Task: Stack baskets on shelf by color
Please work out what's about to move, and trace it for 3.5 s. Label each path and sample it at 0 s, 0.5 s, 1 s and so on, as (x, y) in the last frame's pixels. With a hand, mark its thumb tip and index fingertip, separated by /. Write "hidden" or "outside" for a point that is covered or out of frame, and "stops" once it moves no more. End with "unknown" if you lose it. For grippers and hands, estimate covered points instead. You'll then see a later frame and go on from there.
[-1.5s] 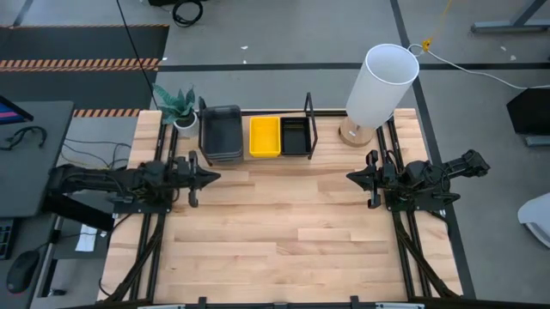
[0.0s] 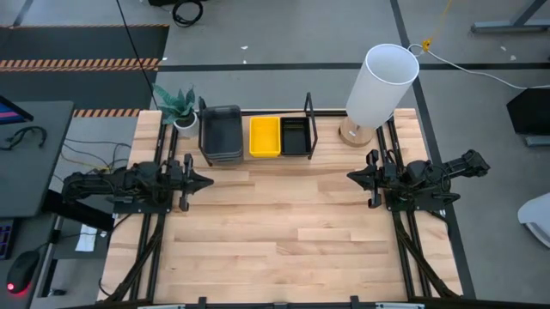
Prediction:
human hand: outside outside outside outside (2, 287)/(11, 287) (7, 278)/(17, 278) (14, 267)/(25, 268) (18, 260)/(29, 262)

